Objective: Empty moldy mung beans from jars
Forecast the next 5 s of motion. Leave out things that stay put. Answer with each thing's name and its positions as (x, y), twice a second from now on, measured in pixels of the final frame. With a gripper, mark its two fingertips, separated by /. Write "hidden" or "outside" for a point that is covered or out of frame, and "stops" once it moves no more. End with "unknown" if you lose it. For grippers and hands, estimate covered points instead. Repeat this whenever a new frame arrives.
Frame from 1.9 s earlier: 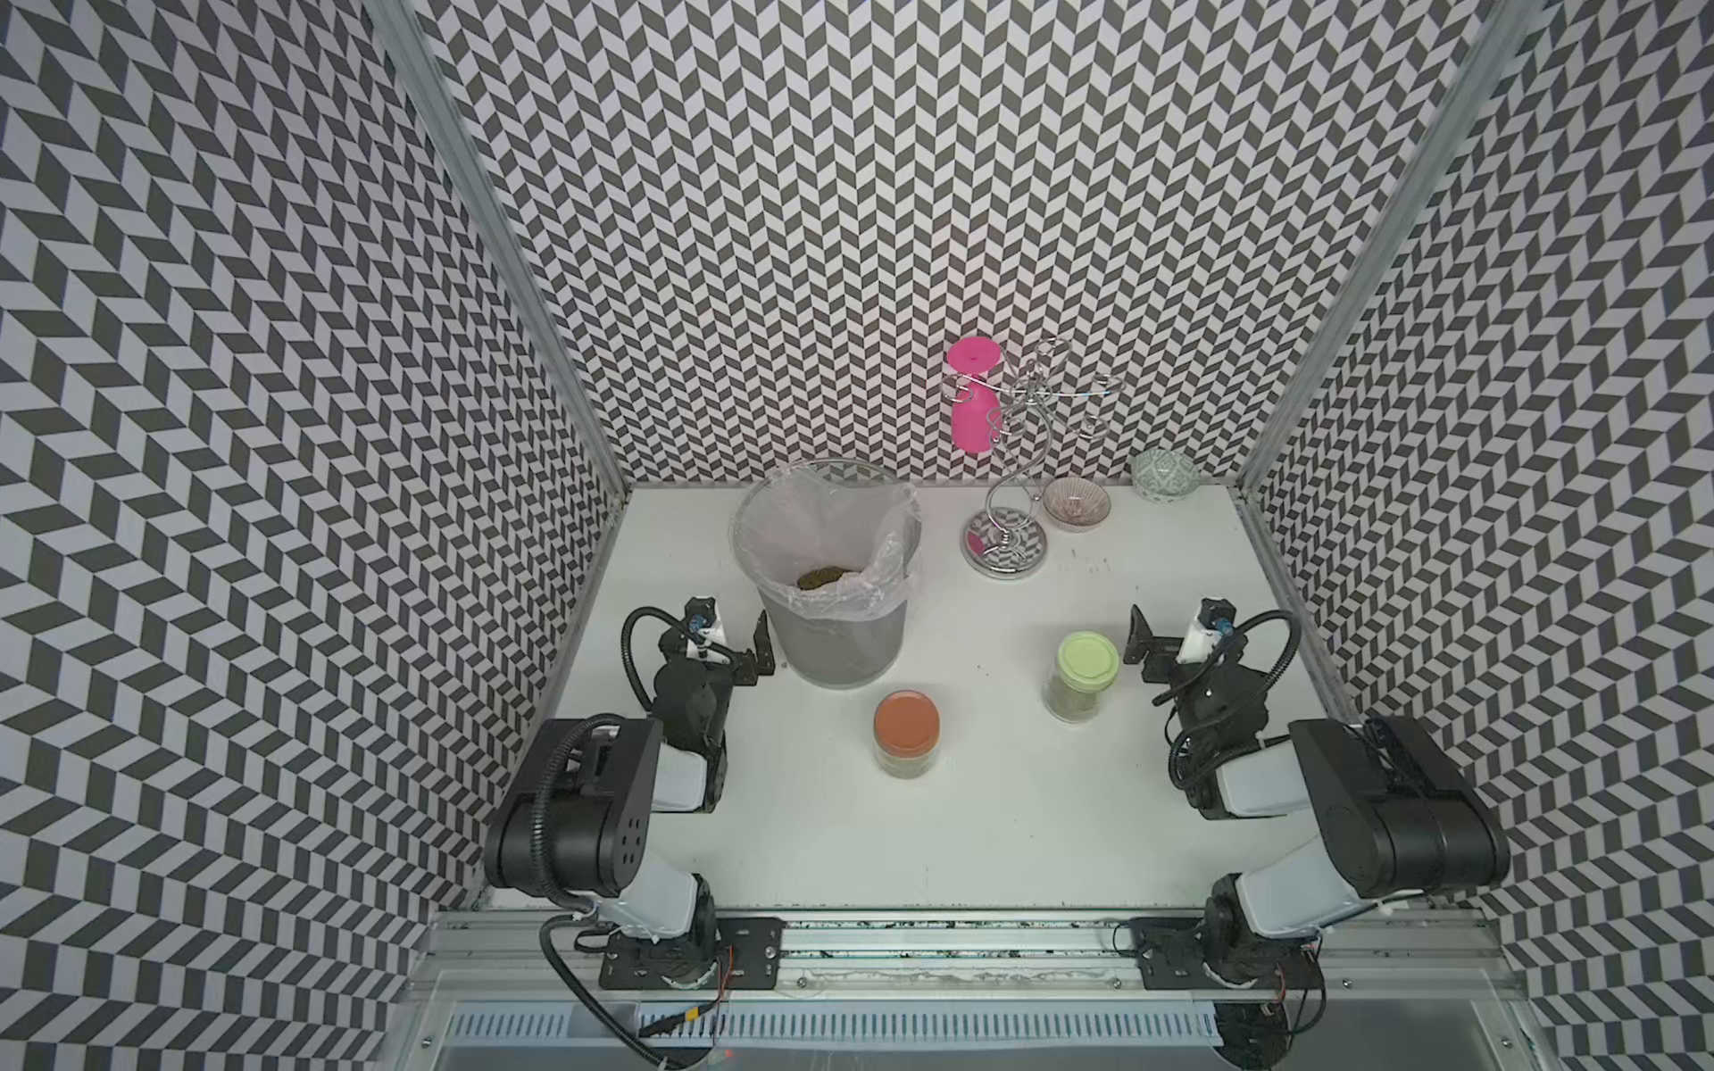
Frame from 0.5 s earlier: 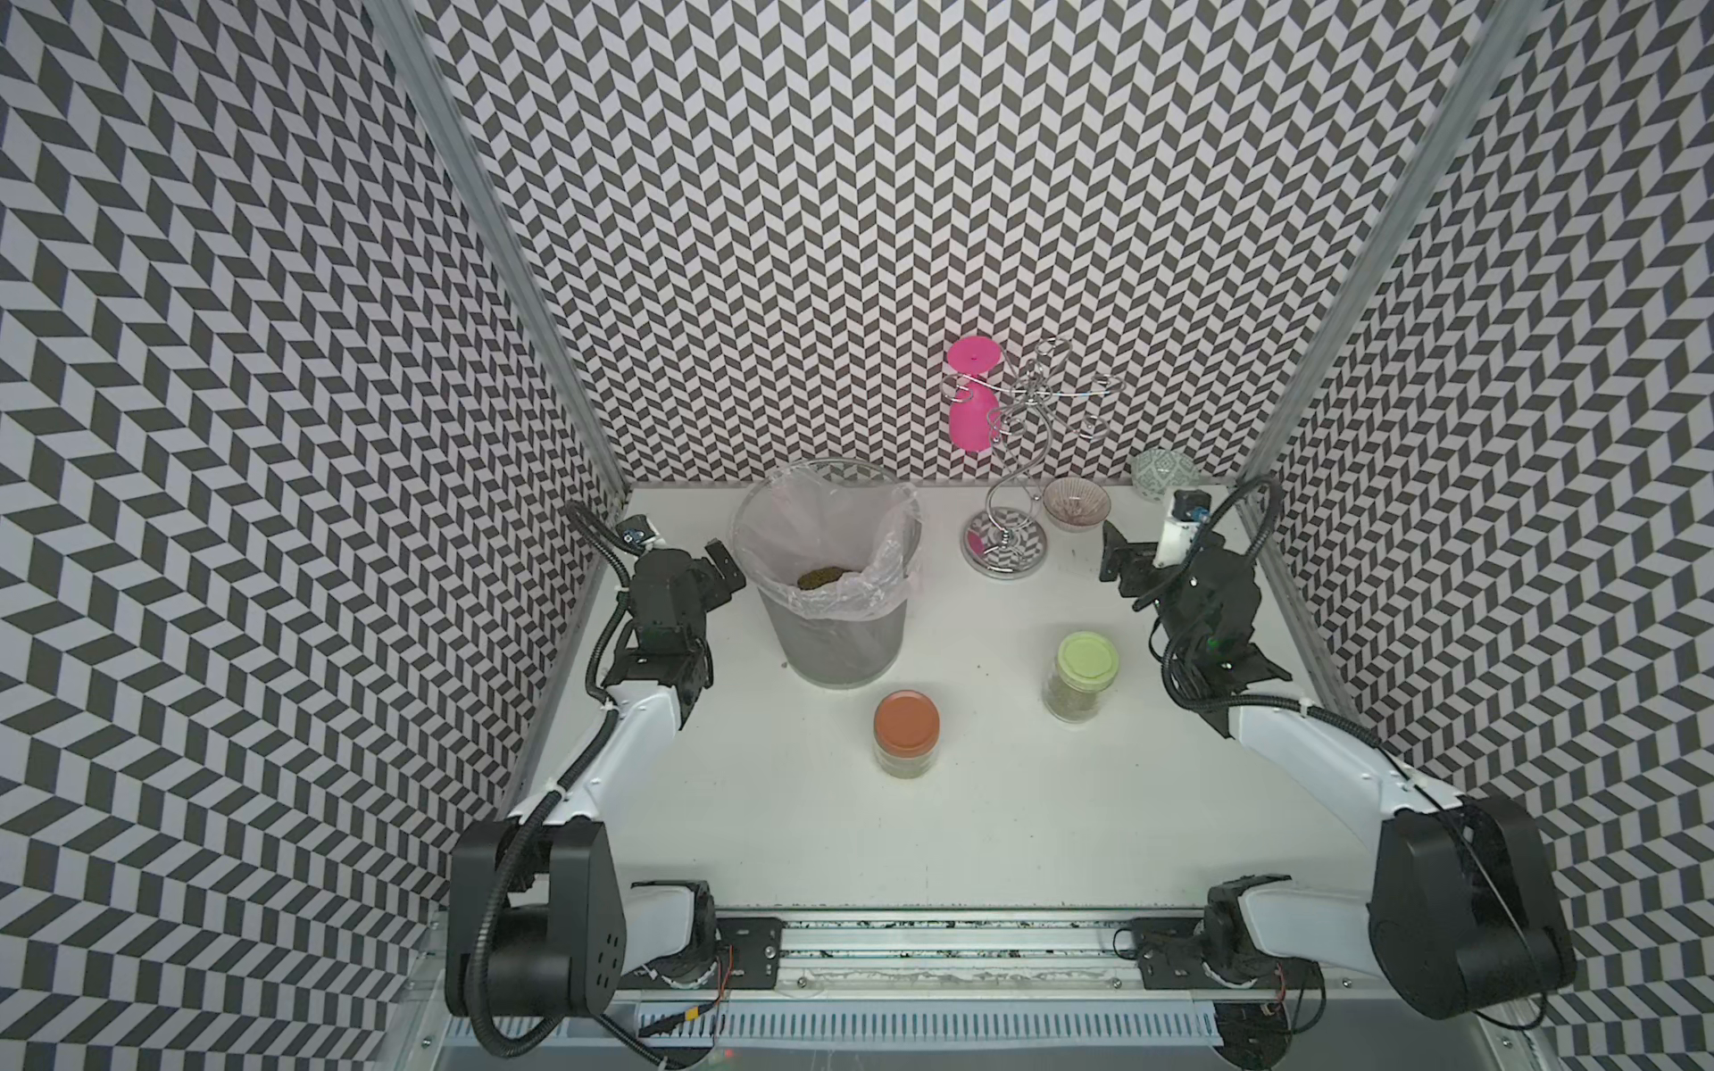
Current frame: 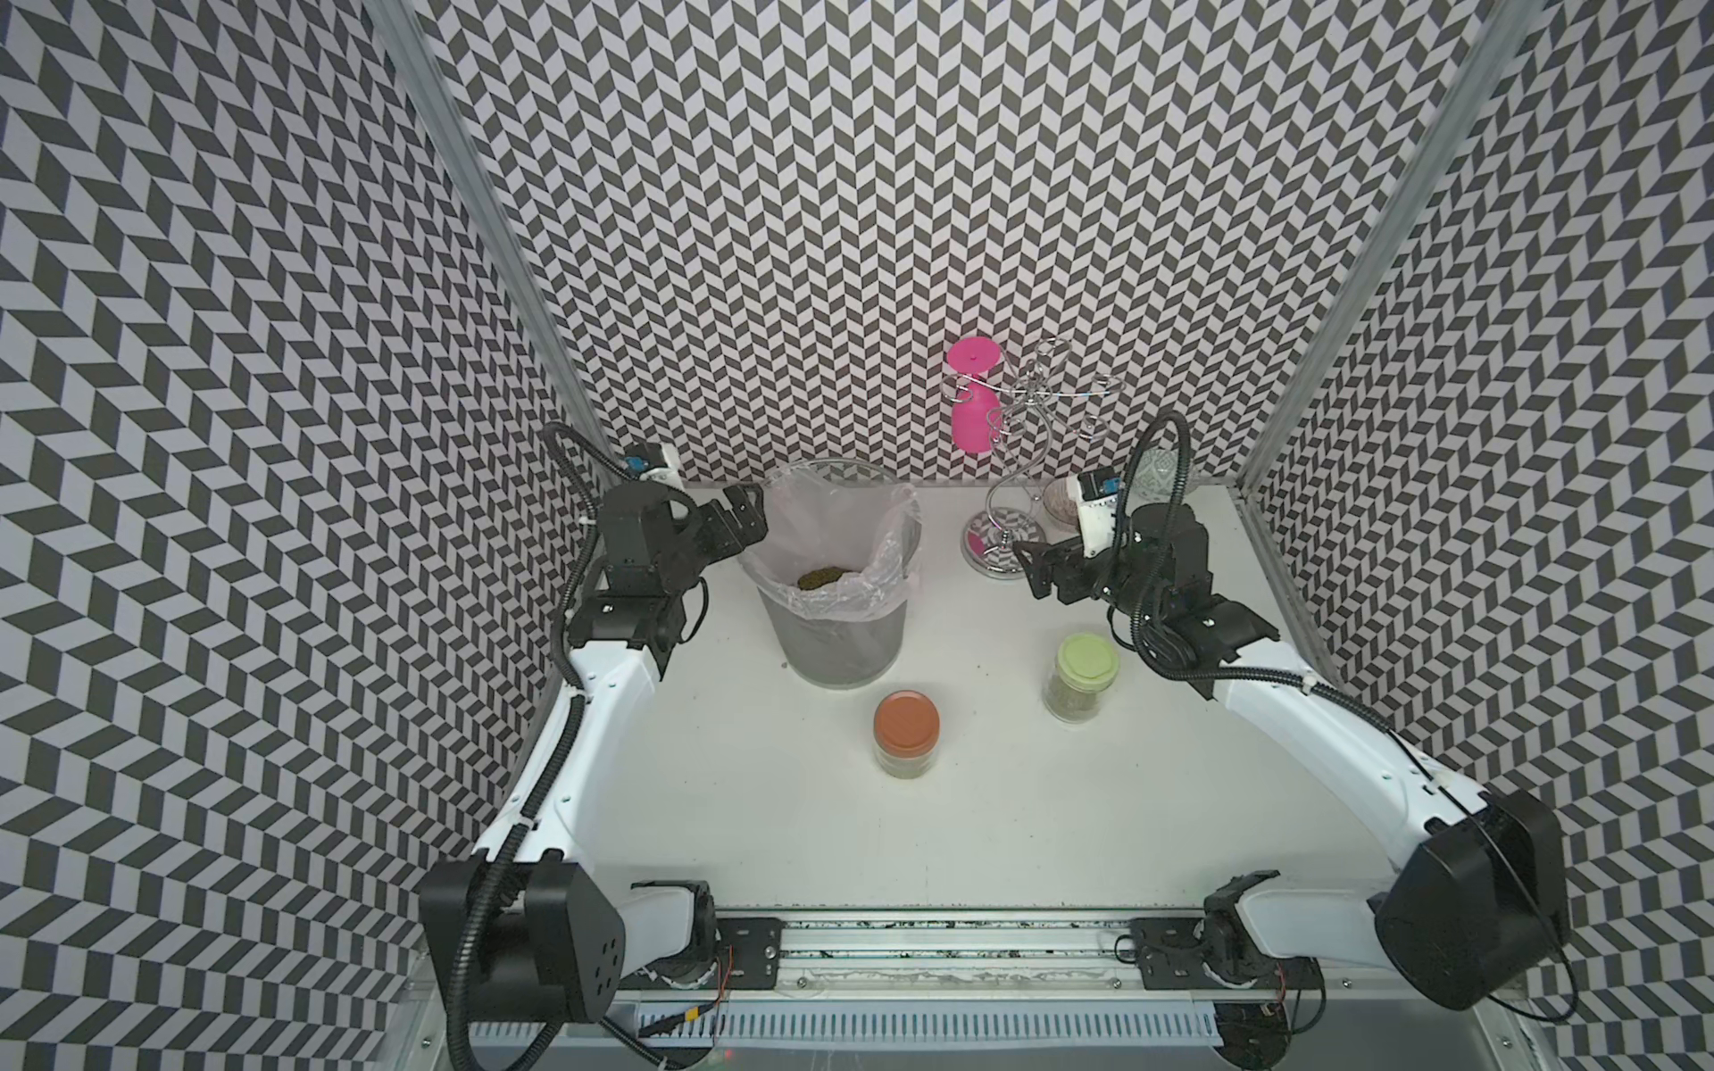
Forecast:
grey bin with plastic liner: (830, 573) (844, 573) (908, 592) (912, 592) (917, 592) (928, 577) (940, 557) stops
robot's left gripper: (698, 514)/(759, 490) (764, 529)/(818, 517) (846, 524)/(892, 518) (834, 507)/(893, 503) (812, 553)/(870, 557) (855, 578)/(903, 581) (865, 556)/(921, 564) (844, 593)/(909, 615) (874, 709)/(936, 740) (880, 698)/(942, 732) (890, 694)/(950, 732)
robot's right gripper: (1014, 545)/(1072, 526) (983, 580)/(1027, 562) (996, 593)/(1029, 577) (997, 604)/(1027, 590) (985, 640)/(1004, 628) (972, 632)/(990, 623) (975, 600)/(1010, 586) (962, 731)/(994, 698) (951, 822)/(976, 774) (954, 825)/(976, 764) (949, 821)/(975, 751)

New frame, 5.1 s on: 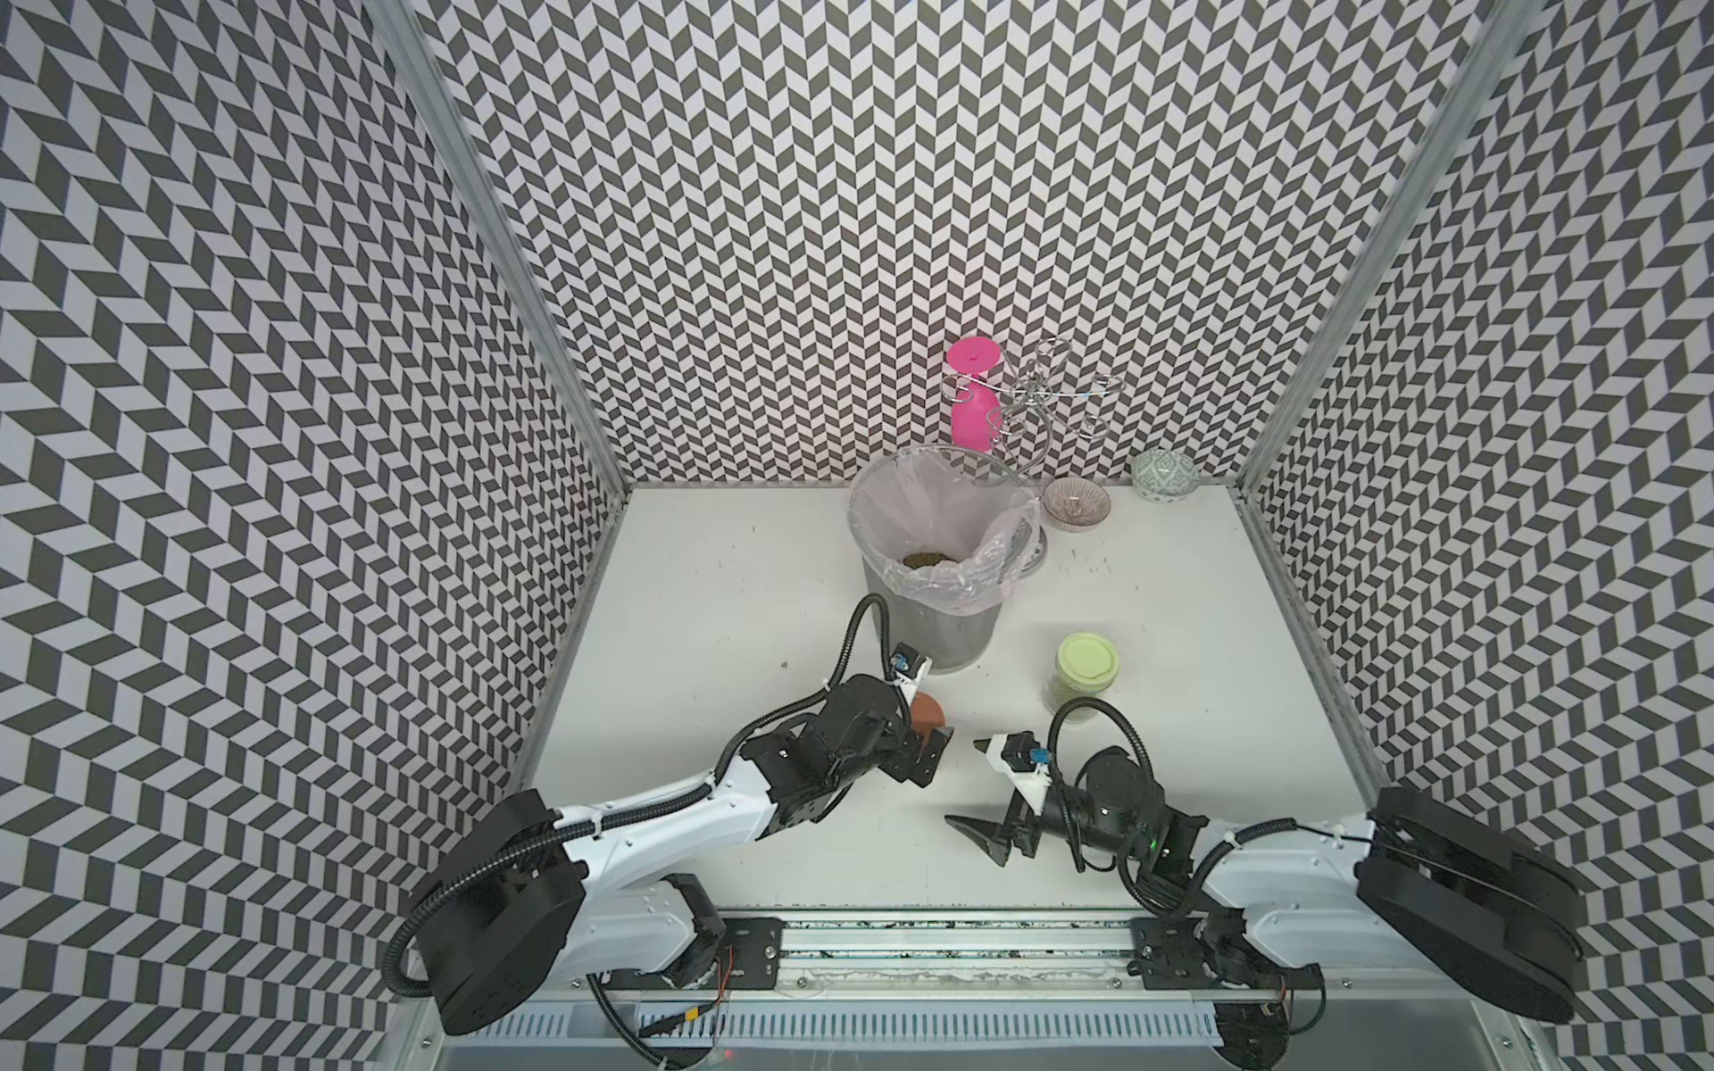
clear glass jar: (913, 736) (914, 740) (915, 744) (915, 748) (916, 759) (918, 765) (921, 772) (931, 774) stops
robot's left gripper: (891, 694)/(950, 733) (895, 702)/(945, 734) (886, 706)/(937, 735) (891, 717)/(939, 745) (892, 727)/(937, 754) (897, 732)/(938, 755) (897, 716)/(945, 744) (885, 686)/(930, 725) (913, 705)/(944, 763) (928, 720)/(954, 780) (930, 719)/(956, 768)
robot's right gripper: (946, 819)/(972, 750) (927, 800)/(956, 734) (932, 812)/(959, 749) (910, 803)/(932, 738) (905, 809)/(920, 746) (898, 801)/(911, 746) (899, 807)/(910, 752) (914, 813)/(917, 759) (931, 810)/(928, 749) stops

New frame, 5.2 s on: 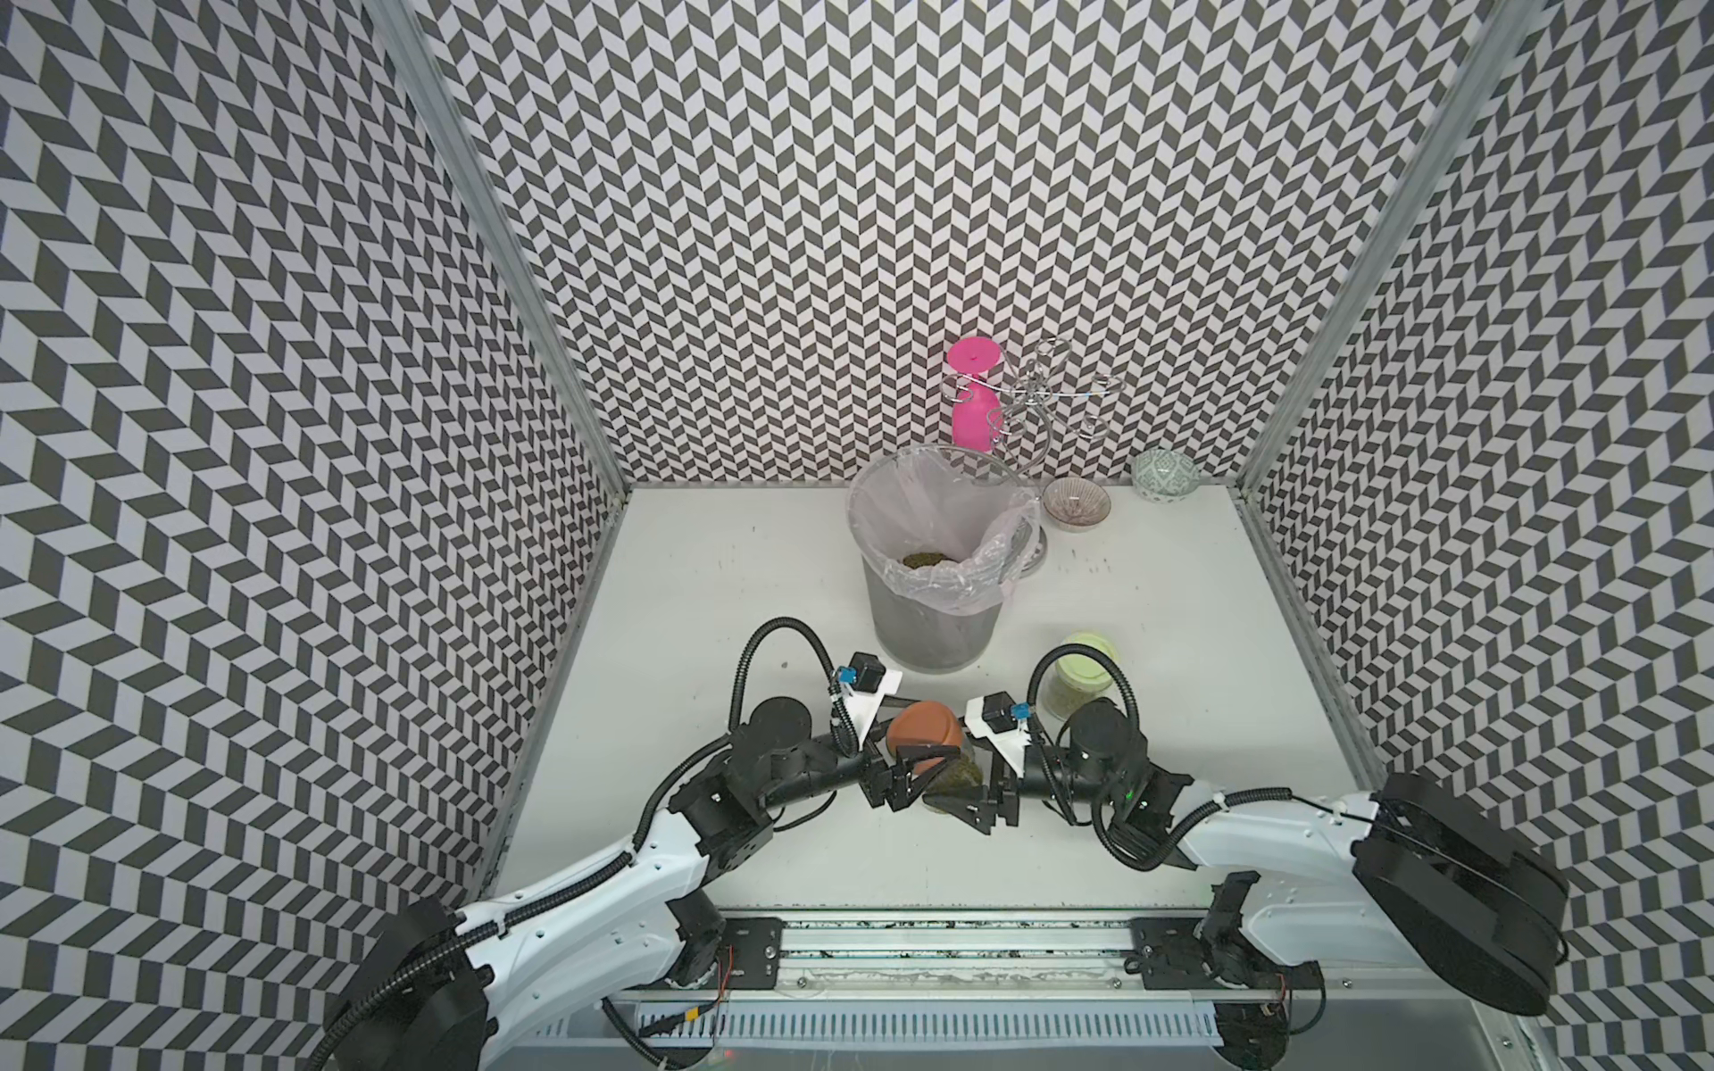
clear glass jar: (940, 760) (943, 759) (946, 758) (948, 758) (950, 760) (959, 752) (970, 706) (979, 630) (977, 556) (963, 494) (968, 486)
orange jar lid: (924, 731) (925, 727) (926, 723) (925, 720) (890, 739) (839, 782) (833, 807) (834, 823) stops
robot's left gripper: (926, 711)/(958, 753) (927, 703)/(969, 732) (923, 706)/(973, 727) (917, 700)/(974, 726) (906, 676)/(963, 709) (895, 682)/(950, 711) (869, 663)/(928, 679) (874, 572)/(943, 593) (838, 489)/(910, 495) (853, 428)/(920, 455) (911, 436)/(960, 474)
robot's right gripper: (923, 798)/(933, 737) (924, 785)/(951, 727) (925, 780)/(957, 724) (917, 788)/(946, 727) (922, 796)/(940, 730) (932, 783)/(951, 719) (944, 741)/(973, 686) (943, 675)/(979, 620) (956, 557)/(1003, 506) (935, 522)/(973, 470) (941, 515)/(968, 457)

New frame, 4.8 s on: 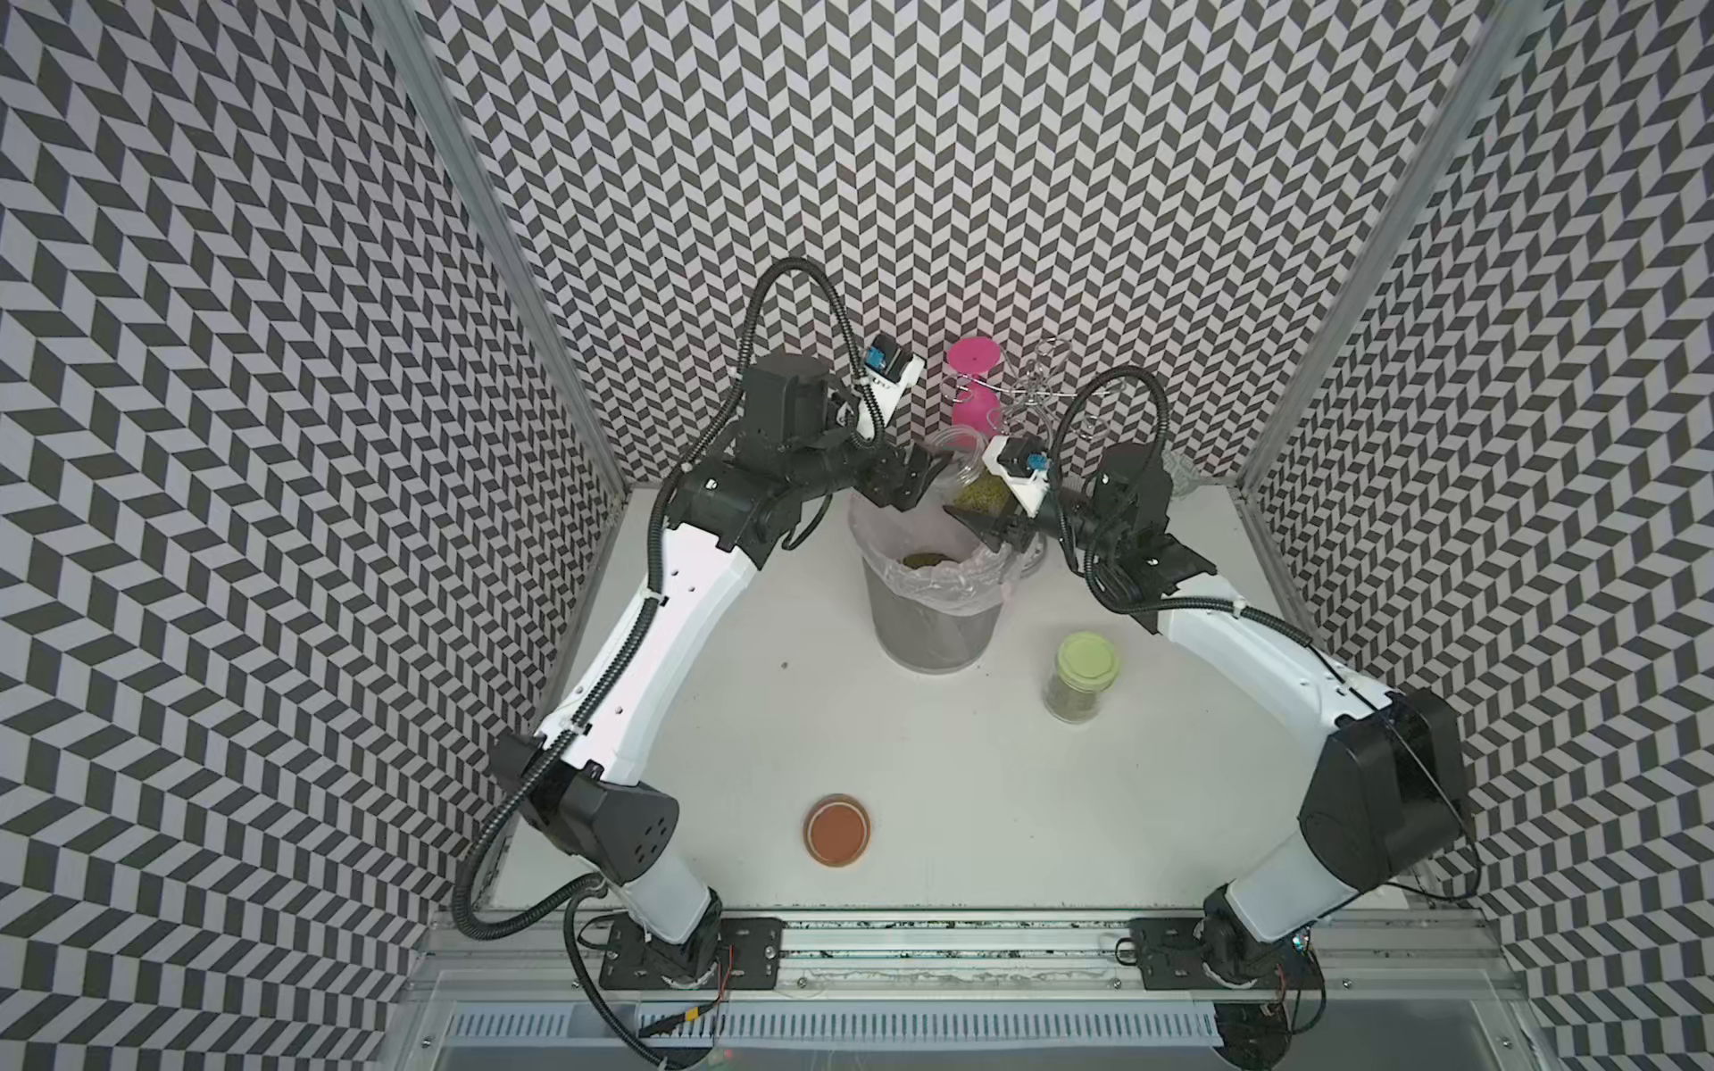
clear glass jar: (972, 479) (960, 498) (954, 498) (958, 503) (959, 510) (960, 513) (962, 512) (956, 504) (925, 478) (903, 466) (915, 465)
robot's left gripper: (898, 418)/(951, 456) (916, 444)/(960, 484) (895, 442)/(947, 493) (918, 473)/(963, 532) (934, 477)/(967, 521) (949, 490)/(971, 518) (971, 496)/(980, 507) (971, 496)/(980, 506) (947, 485)/(955, 493) (910, 469)/(917, 474) (924, 478)/(931, 483)
robot's right gripper: (945, 504)/(976, 448) (938, 523)/(962, 464) (938, 524)/(961, 465) (937, 525)/(959, 465) (933, 529)/(955, 468) (940, 528)/(966, 467) (944, 527)/(973, 467) (943, 529)/(972, 469) (938, 531)/(971, 460) (934, 539)/(965, 461) (970, 452)/(1005, 405)

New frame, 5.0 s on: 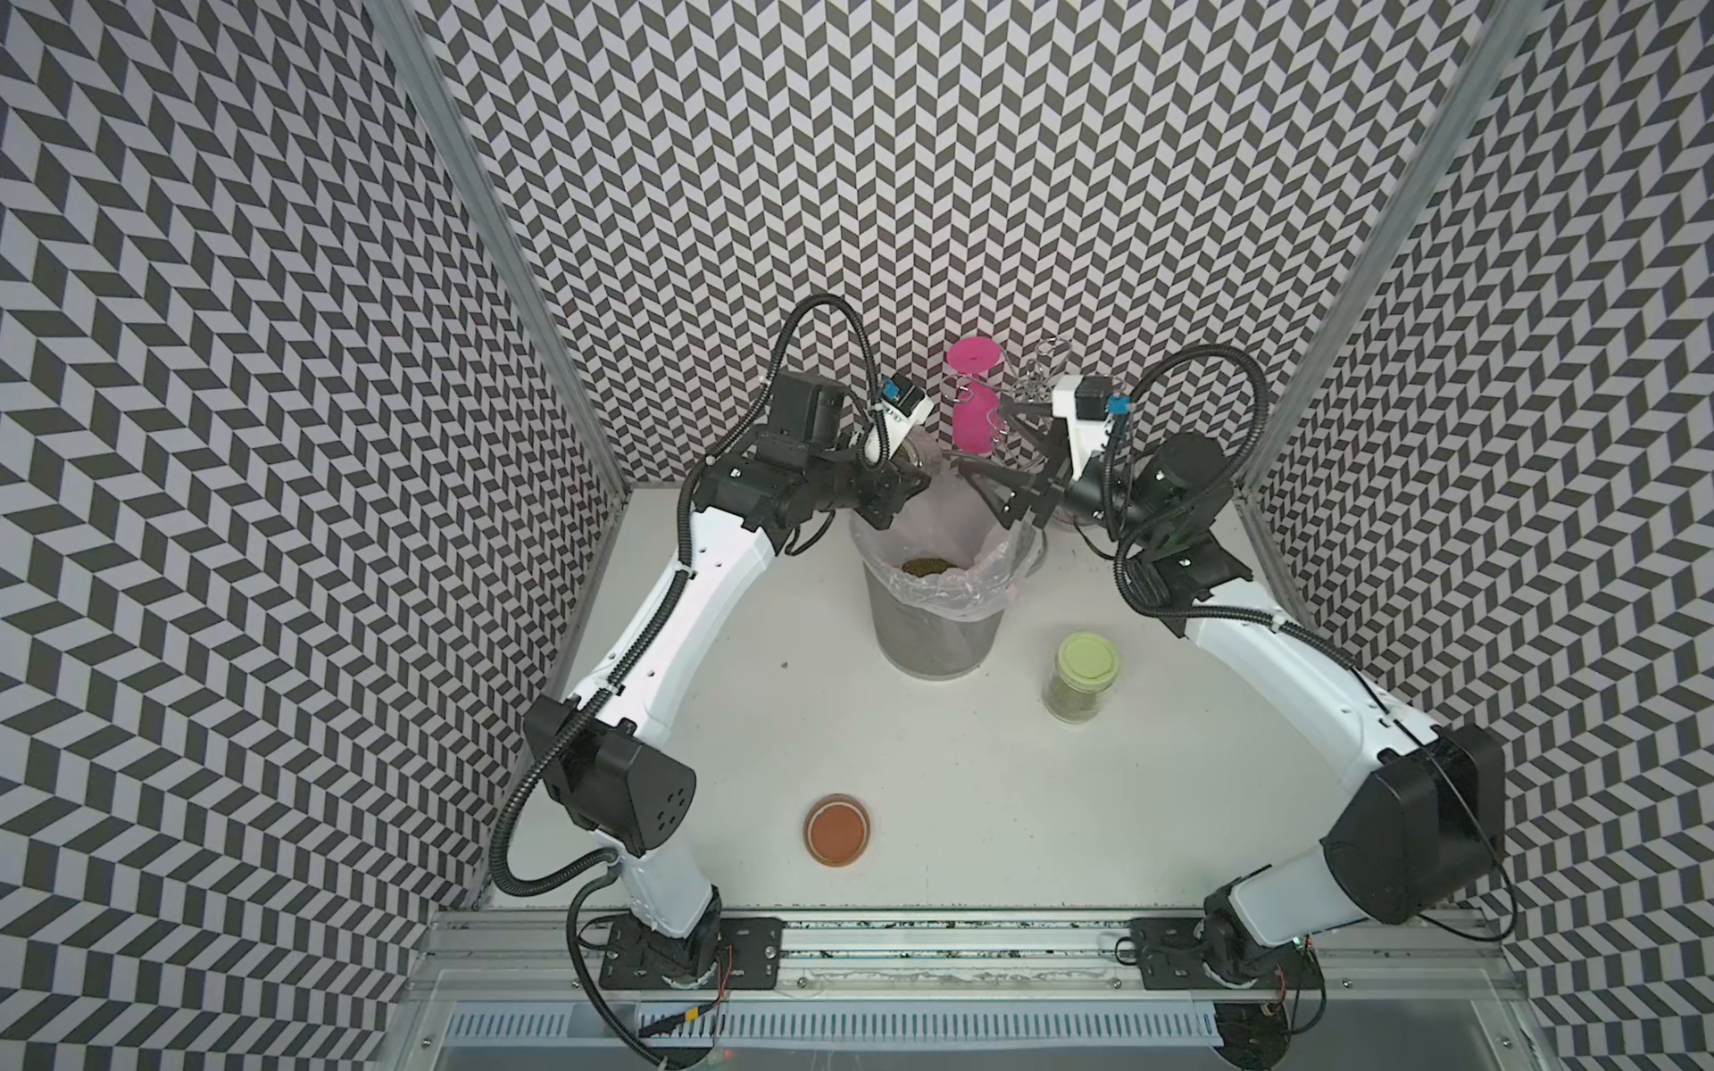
clear glass jar: (913, 466) (945, 452) (948, 466) (945, 465) (945, 463) (945, 464) (943, 463) (943, 457) (943, 463) (941, 482) (928, 502)
robot's left gripper: (923, 476)/(930, 481) (955, 468)/(960, 475) (961, 475)/(965, 481) (960, 474)/(964, 480) (961, 479)/(965, 485) (958, 477)/(965, 487) (934, 458)/(974, 503) (906, 456)/(954, 495) (877, 460)/(933, 498) (870, 472)/(926, 509) (859, 476)/(917, 514)
robot's right gripper: (964, 461)/(1001, 409) (992, 422)/(991, 447) (963, 428)/(946, 470) (957, 422)/(933, 467) (959, 419)/(938, 460) (957, 421)/(940, 460) (963, 429)/(952, 467) (957, 426)/(958, 462) (942, 434)/(961, 459) (927, 448)/(963, 455) (892, 484)/(935, 476)

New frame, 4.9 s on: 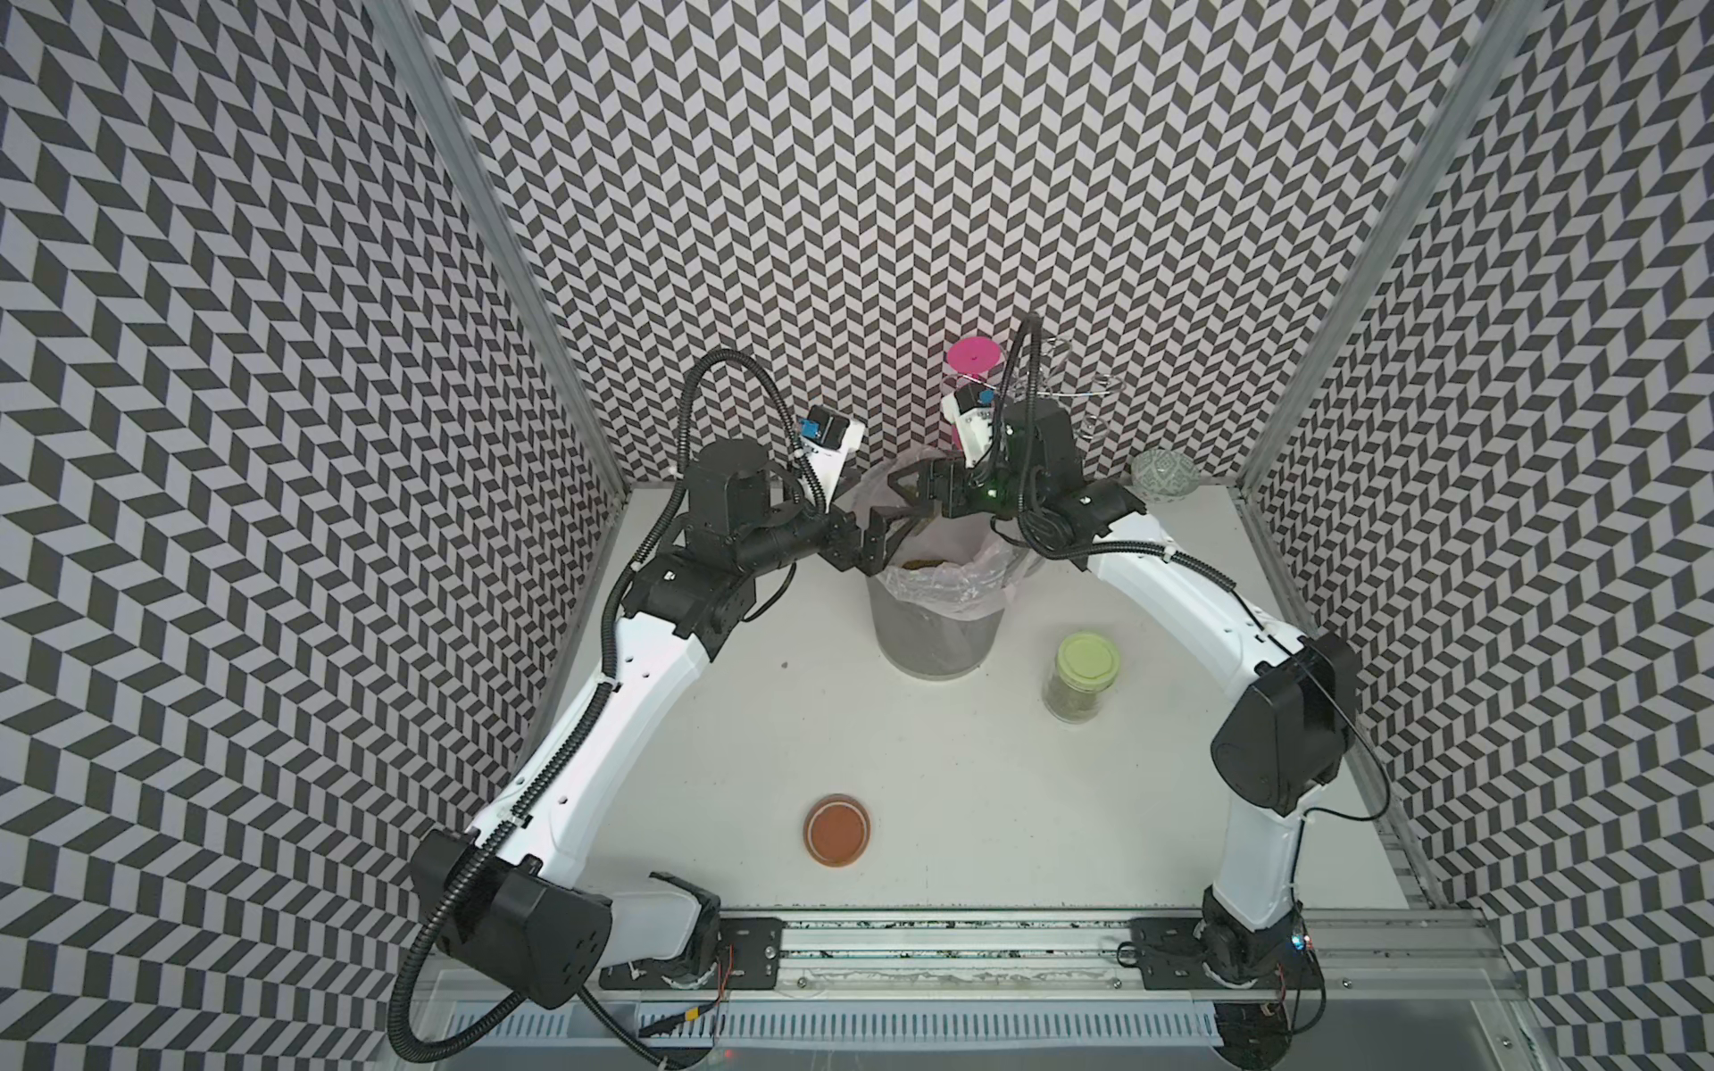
clear glass jar: (929, 501) (922, 508) (913, 518) (905, 523) (901, 525) (916, 533) (919, 532) (926, 515) (937, 509) (944, 532) (933, 553)
robot's left gripper: (861, 475)/(919, 513) (848, 488)/(908, 521) (815, 484)/(883, 517) (810, 482)/(879, 514) (812, 493)/(880, 523) (818, 499)/(884, 531) (821, 503)/(886, 534) (823, 503)/(887, 533) (825, 501)/(889, 532) (837, 502)/(892, 540) (857, 535)/(897, 577)
robot's right gripper: (893, 476)/(936, 470) (883, 489)/(932, 470) (868, 504)/(922, 472) (874, 477)/(931, 441) (875, 514)/(926, 476) (897, 537)/(947, 505) (897, 525)/(951, 497) (899, 471)/(956, 448) (899, 485)/(955, 462) (933, 492)/(974, 468) (915, 554)/(933, 535)

